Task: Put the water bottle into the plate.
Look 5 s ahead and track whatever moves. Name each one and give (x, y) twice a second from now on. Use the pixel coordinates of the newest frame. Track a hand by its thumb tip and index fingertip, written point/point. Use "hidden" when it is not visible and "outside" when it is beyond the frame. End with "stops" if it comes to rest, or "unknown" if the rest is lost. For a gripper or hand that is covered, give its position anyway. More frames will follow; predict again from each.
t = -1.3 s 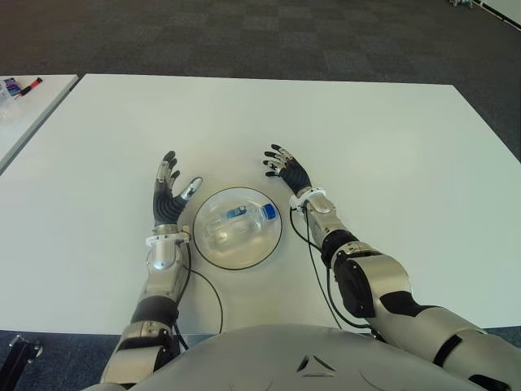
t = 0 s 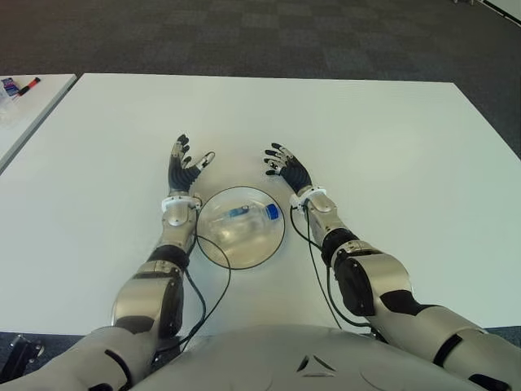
left robot hand: (213, 153)/(183, 136) (213, 154)/(184, 137) (212, 151)/(186, 134) (215, 151)/(185, 130) (219, 155)/(188, 127) (223, 156)/(191, 124) (224, 157)/(193, 124) (224, 158)/(193, 125) (221, 157)/(190, 125) (219, 159)/(189, 127) (218, 160)/(187, 127)
right robot hand: (267, 173)/(273, 144) (273, 169)/(277, 144) (279, 164)/(284, 140) (281, 157)/(290, 134) (270, 157)/(285, 130) (263, 159)/(279, 131) (260, 161)/(277, 133) (261, 163)/(279, 135) (268, 166)/(286, 139) (276, 167)/(295, 143) (277, 167)/(296, 143)

